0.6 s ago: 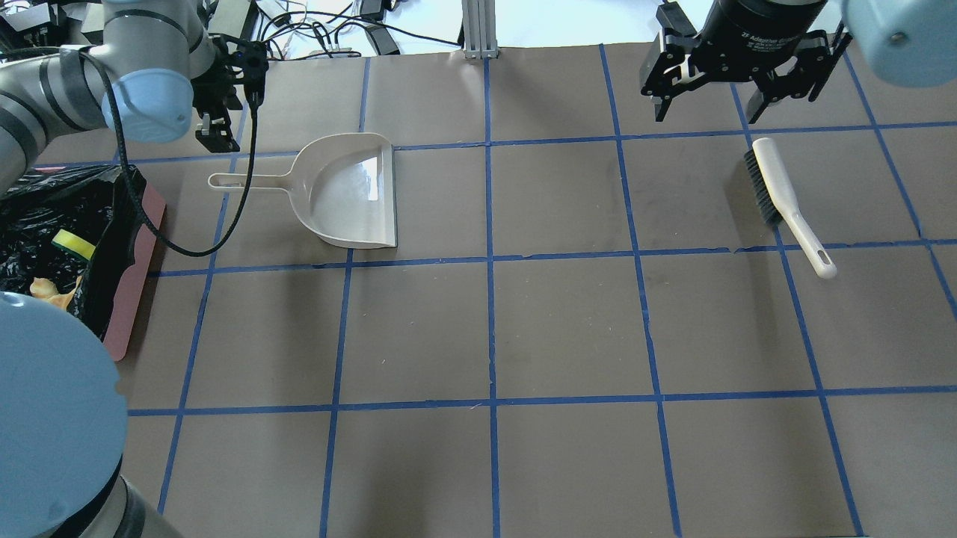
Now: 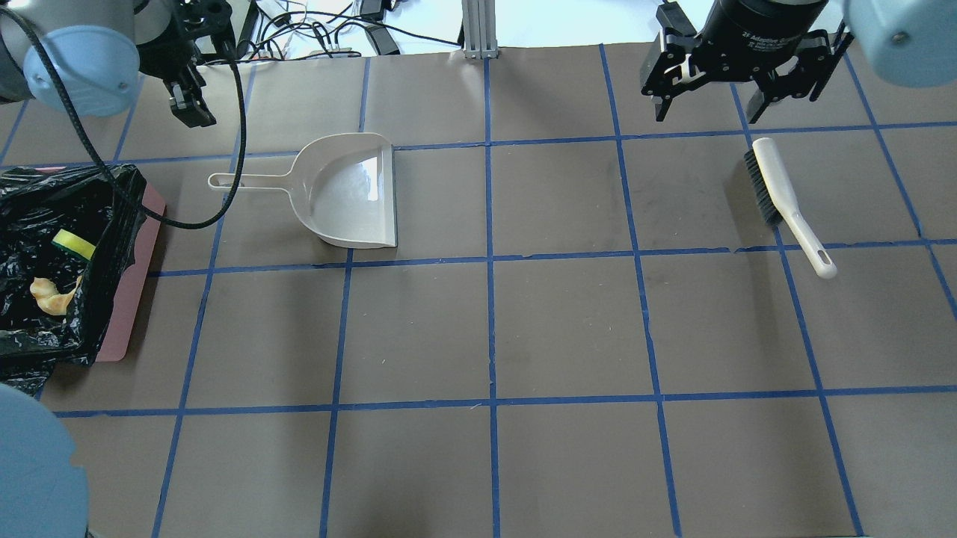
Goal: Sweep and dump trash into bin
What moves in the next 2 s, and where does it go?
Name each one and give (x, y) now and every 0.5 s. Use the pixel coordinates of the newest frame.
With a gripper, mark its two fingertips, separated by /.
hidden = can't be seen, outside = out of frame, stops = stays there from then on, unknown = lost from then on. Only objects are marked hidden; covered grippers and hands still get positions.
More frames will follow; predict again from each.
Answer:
robot's left gripper: (201, 88)/(211, 125) (207, 86)/(225, 122) (257, 113)/(299, 142) (229, 136)/(302, 153) (193, 144)/(277, 145)

